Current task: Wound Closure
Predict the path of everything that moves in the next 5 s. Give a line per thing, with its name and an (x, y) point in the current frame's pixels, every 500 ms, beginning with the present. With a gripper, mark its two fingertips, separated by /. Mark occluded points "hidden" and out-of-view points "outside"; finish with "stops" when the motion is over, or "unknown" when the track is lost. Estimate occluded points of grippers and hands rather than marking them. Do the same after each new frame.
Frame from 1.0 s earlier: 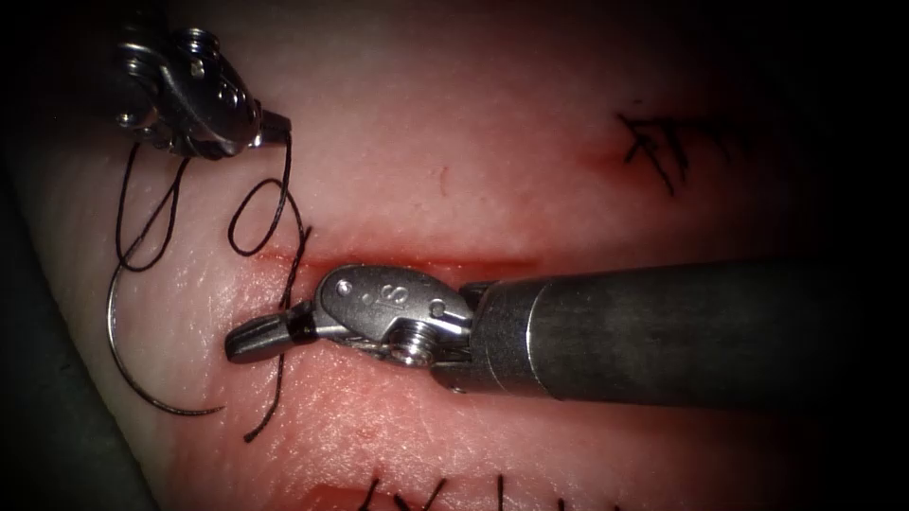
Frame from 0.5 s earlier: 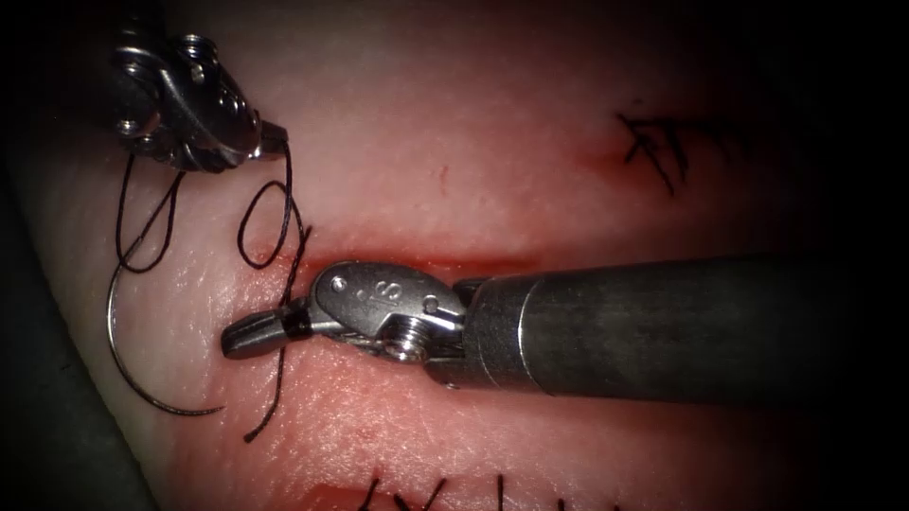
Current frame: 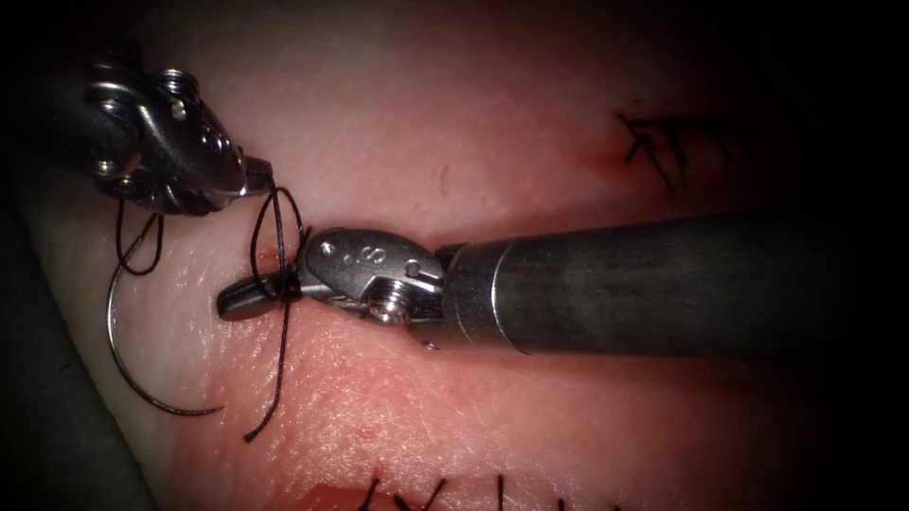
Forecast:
black suture thread: (244, 255) (239, 262) (233, 268) (227, 274) (230, 269) (232, 264) (234, 260) (234, 265) (234, 270) (233, 275) (232, 280)
left gripper: (270, 168)/(271, 185) (242, 194)/(244, 210) (214, 220)/(216, 236) (186, 246)/(189, 261) (215, 229)/(218, 244) (245, 212)/(247, 226) (274, 196)/(276, 209) (277, 193)/(278, 208) (268, 201)/(270, 216) (259, 206)/(261, 221) (255, 210)/(257, 225)
right gripper: (217, 299)/(223, 315) (208, 263)/(212, 278) (198, 227)/(200, 241) (189, 190)/(189, 204) (202, 205)/(204, 220) (215, 220)/(219, 236) (229, 236)/(234, 251) (237, 307)/(248, 319) (228, 338)/(262, 363) (226, 344)/(291, 387) (230, 372)/(290, 409)

